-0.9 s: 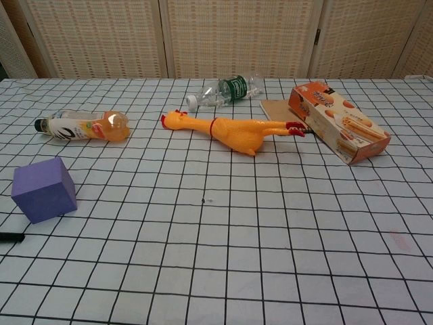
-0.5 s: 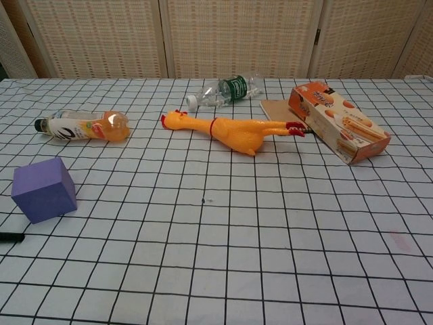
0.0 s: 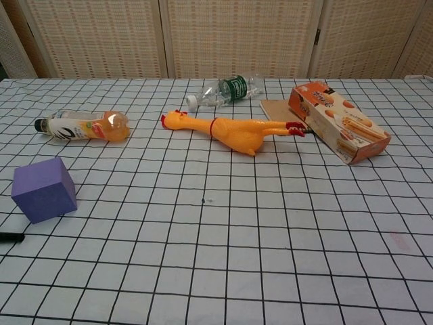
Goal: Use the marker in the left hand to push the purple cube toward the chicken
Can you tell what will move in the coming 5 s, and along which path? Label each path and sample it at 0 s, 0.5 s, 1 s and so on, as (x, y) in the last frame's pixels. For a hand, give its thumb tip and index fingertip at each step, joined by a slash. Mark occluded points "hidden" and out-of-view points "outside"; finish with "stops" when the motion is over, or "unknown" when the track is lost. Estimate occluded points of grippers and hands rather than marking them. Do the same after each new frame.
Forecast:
purple cube: (45, 190) (45, 190) (45, 190) (45, 190) (45, 190) (45, 190) (47, 188) (64, 182) (92, 174) (124, 168) (150, 161)
marker with black cap: (9, 238) (9, 238) (9, 237) (9, 234) (7, 223) hidden (5, 196) (11, 187) (27, 178) (63, 171) (91, 166)
left robot hand: outside outside outside outside outside outside outside outside (18, 185)/(26, 172) (53, 177)/(60, 165) (82, 172)/(90, 159)

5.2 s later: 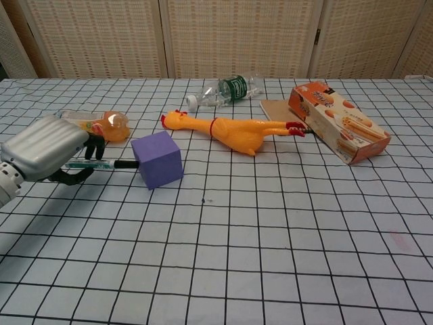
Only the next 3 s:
purple cube: (158, 159) (174, 153) (182, 146) (194, 142) (199, 143) stops
marker with black cap: (100, 164) (122, 159) (130, 154) (149, 149) (156, 153) (90, 171) (30, 217)
left robot hand: (91, 170)/(99, 158) (114, 164)/(120, 152) (123, 159)/(129, 148) (142, 154)/(148, 144) (146, 158)/(153, 147) (78, 177)/(86, 165) (12, 224)/(22, 210)

